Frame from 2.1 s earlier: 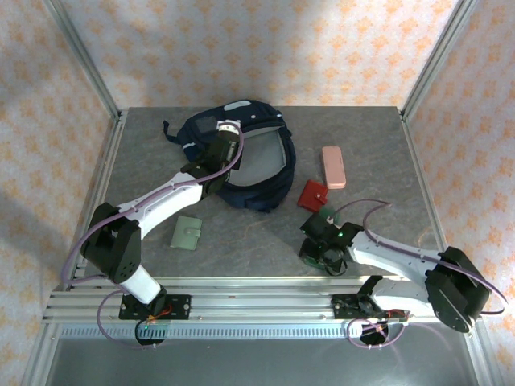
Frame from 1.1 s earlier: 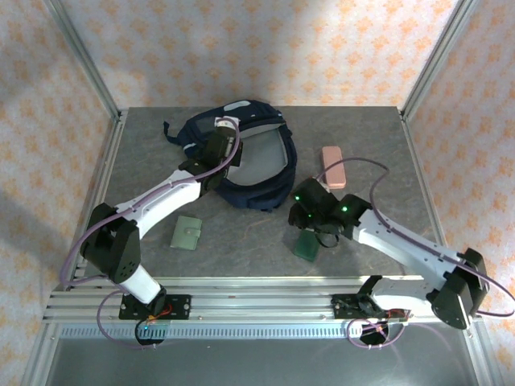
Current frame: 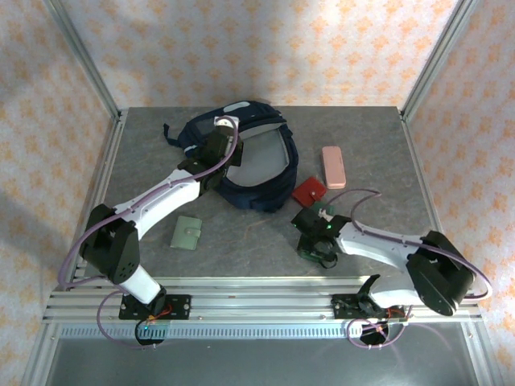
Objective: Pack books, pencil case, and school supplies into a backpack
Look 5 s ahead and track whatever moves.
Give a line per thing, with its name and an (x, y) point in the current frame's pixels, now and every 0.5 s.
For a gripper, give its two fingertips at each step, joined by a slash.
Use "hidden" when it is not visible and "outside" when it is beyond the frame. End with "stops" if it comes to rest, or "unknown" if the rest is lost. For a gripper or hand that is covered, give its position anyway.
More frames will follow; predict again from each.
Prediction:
navy blue backpack: (241, 155) (242, 157) (242, 160) (241, 162) (239, 164) (238, 165) (238, 165) (238, 166) (233, 164) (224, 164) (216, 166)
dark green pencil case: (316, 232) (309, 199) (271, 178) (257, 175) (251, 177) (251, 179) (252, 181) (252, 181) (246, 173) (236, 166) (231, 164)
left gripper: (237, 142)/(240, 143) (235, 141)/(239, 143) (232, 139)/(235, 141) (229, 141)/(232, 142) (226, 144)/(229, 146) (227, 154)/(230, 156) (229, 160)/(232, 161) (230, 160)/(234, 162) (231, 161)/(234, 162) (230, 163)/(234, 164) (231, 165)/(234, 167)
right gripper: (299, 248)/(323, 257) (292, 220)/(314, 227) (262, 200)/(283, 197) (252, 191)/(272, 185) (253, 189)/(269, 183) (260, 199)/(266, 193) (257, 202)/(262, 196) (253, 203)/(258, 197) (247, 192)/(251, 186) (243, 180)/(248, 174) (240, 174)/(245, 167)

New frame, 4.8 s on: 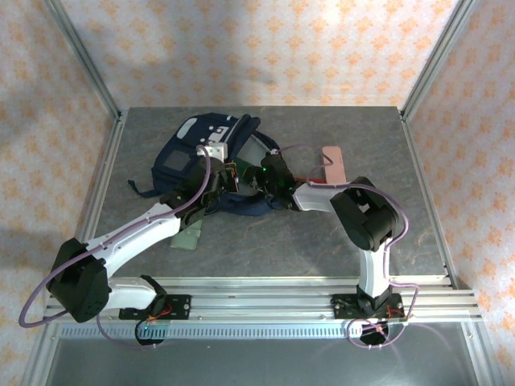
navy blue backpack: (218, 165) (213, 166) (215, 166) (216, 166) (216, 166) (216, 167) (215, 167) (214, 167) (212, 169) (211, 170) (208, 171)
dark green pencil case: (231, 164) hidden hidden hidden hidden hidden hidden (209, 163) stops
pink pencil case: (333, 167) (333, 167) (333, 167) (333, 167) (333, 167) (311, 163) (288, 159) (267, 156) (251, 157) (234, 158) (227, 159)
left gripper: (231, 164)/(234, 166) (232, 166)/(235, 168) (231, 165)/(235, 167) (231, 165)/(234, 166) (231, 165)/(234, 166) (223, 161)/(226, 162) (215, 156)/(219, 158) (209, 154)/(212, 155) (208, 157)/(212, 159) stops
right gripper: (244, 176)/(249, 170) (235, 170)/(240, 164) (240, 168)/(244, 161) (271, 168)/(280, 164) (317, 175)/(336, 183) (299, 175)/(317, 179) (280, 175)/(299, 175) (263, 175)/(282, 171) (250, 175)/(267, 168) (237, 175)/(252, 164) (230, 178)/(245, 164)

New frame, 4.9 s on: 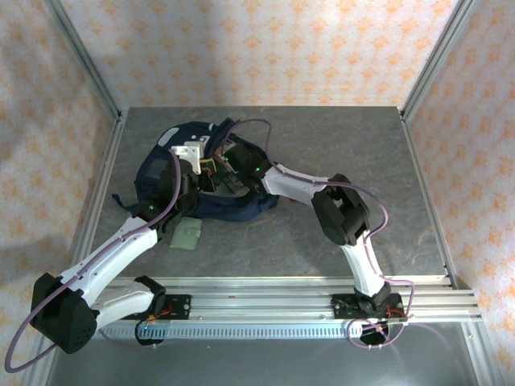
navy blue backpack: (208, 171) (208, 172) (210, 172) (225, 169) (232, 167) (231, 167) (230, 166) (228, 165) (232, 164) (235, 163) (236, 162)
dark green pencil case: (208, 162) (208, 163) (210, 165) (225, 164) (232, 163) (232, 162) (231, 161) (229, 159) hidden hidden hidden
pink pencil case: (225, 158) (232, 162) (239, 165) (254, 167) (260, 167) (260, 165) (257, 158) (251, 149) hidden hidden hidden
red wallet: (305, 191) (305, 191) (305, 191) (306, 190) (307, 189) (307, 188) (307, 184) (307, 181) (311, 173) (314, 165) (315, 163)
left gripper: (208, 161)/(211, 162) (211, 163)/(214, 164) (216, 162)/(220, 164) (224, 156)/(227, 158) (229, 161)/(232, 162) (231, 166)/(234, 168) (233, 168)/(236, 169) (236, 169)/(238, 171) (250, 167)/(252, 175) (265, 166)/(265, 179) (233, 177)/(236, 188)
right gripper: (226, 180)/(244, 166) (244, 169)/(251, 156) (261, 164)/(262, 153) (276, 170)/(279, 161) (268, 179)/(271, 172) (257, 182)/(261, 175) (254, 170)/(258, 164) (250, 165)/(254, 159) (258, 184)/(262, 177) (266, 204)/(269, 194) (261, 209)/(263, 199)

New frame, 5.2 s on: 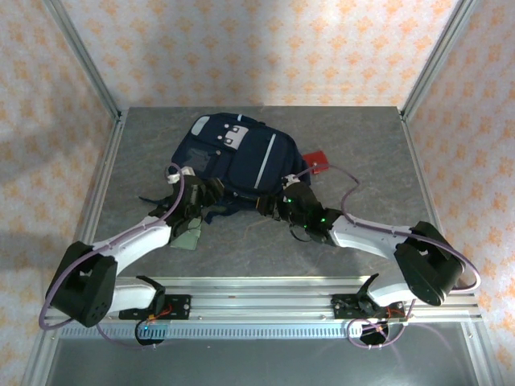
red wallet: (315, 163) (315, 163) (317, 162) (317, 162) (314, 153) (313, 150) (313, 150) (313, 150) (313, 150) (314, 153) (316, 157)
left gripper: (219, 182)/(223, 191) (220, 172)/(226, 182) (215, 171)/(219, 176) (216, 169)/(220, 173) (218, 169)/(221, 173) (218, 169)/(221, 173) (216, 169)/(220, 173) (216, 169)/(220, 173) (216, 169)/(220, 173) (218, 167)/(222, 173) (220, 165)/(225, 174)
right gripper: (258, 209)/(260, 199) (259, 211)/(261, 201) (246, 214)/(248, 201) (233, 200)/(234, 189) (235, 187)/(236, 178) (246, 189)/(247, 183) (258, 194)/(259, 187) (238, 196)/(239, 185) (235, 191)/(236, 184) (237, 193)/(237, 187) (240, 197)/(240, 191)

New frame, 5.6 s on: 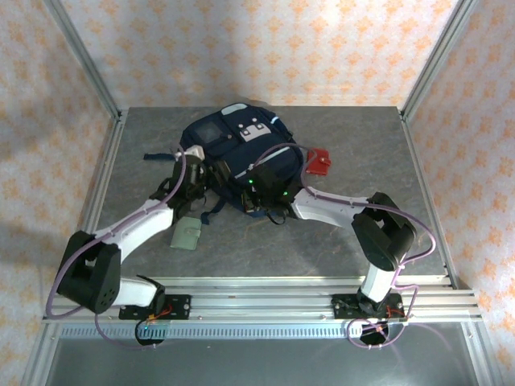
navy blue backpack: (243, 157) (243, 156) (249, 155) (252, 156) (246, 161) (244, 162) (246, 160) (246, 160) (260, 161) stops
red wallet: (318, 162) (318, 162) (323, 157) (329, 153) (329, 153) (329, 153) (329, 153) (329, 153) (330, 153) (331, 153) (333, 156)
left gripper: (223, 162)/(229, 175) (235, 178)/(239, 187) (233, 176)/(237, 181) (233, 172)/(237, 179) (239, 177)/(244, 188) (241, 187)/(245, 197) (240, 184)/(243, 189) (237, 182)/(240, 187) (233, 164)/(235, 170) (236, 173)/(239, 181) (237, 178)/(240, 187)
right gripper: (244, 203)/(244, 196) (245, 201)/(245, 194) (268, 195)/(268, 189) (280, 196)/(280, 190) (259, 207)/(259, 200) (253, 208)/(253, 202) (255, 207)/(255, 200) (283, 193)/(283, 187) (256, 204)/(256, 198) (248, 206)/(248, 200) (249, 205)/(249, 199)

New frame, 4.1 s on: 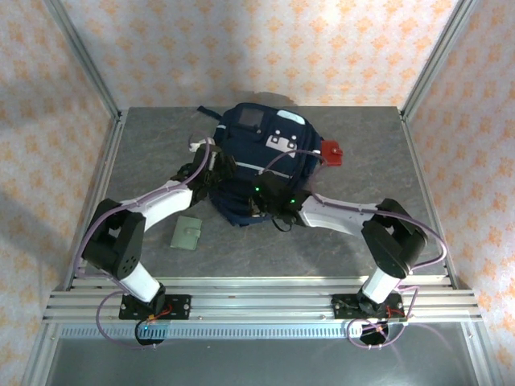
navy blue backpack: (262, 161) (261, 161) (261, 160) (263, 158) (264, 155) (264, 155) (263, 154) (262, 153) (264, 153) (270, 154) (276, 156)
red wallet: (331, 153) (331, 153) (334, 158) (338, 164) (342, 171) (343, 173) (345, 175) (346, 176) (346, 176) hidden hidden
left gripper: (232, 160)/(234, 166) (237, 176)/(240, 185) (236, 175)/(239, 185) (230, 163)/(233, 172) (224, 150)/(228, 159) (229, 166)/(233, 174) (235, 183)/(238, 188) (235, 187)/(237, 192) (232, 184)/(235, 189) (234, 180)/(236, 185) (235, 174)/(238, 182)
right gripper: (250, 207)/(250, 200) (248, 206)/(248, 200) (250, 205)/(250, 198) (255, 203)/(255, 196) (260, 201)/(260, 194) (260, 200)/(260, 193) (261, 199)/(261, 192) (277, 190)/(278, 184) (292, 179)/(293, 173) (287, 174)/(289, 167) (282, 169)/(285, 162)

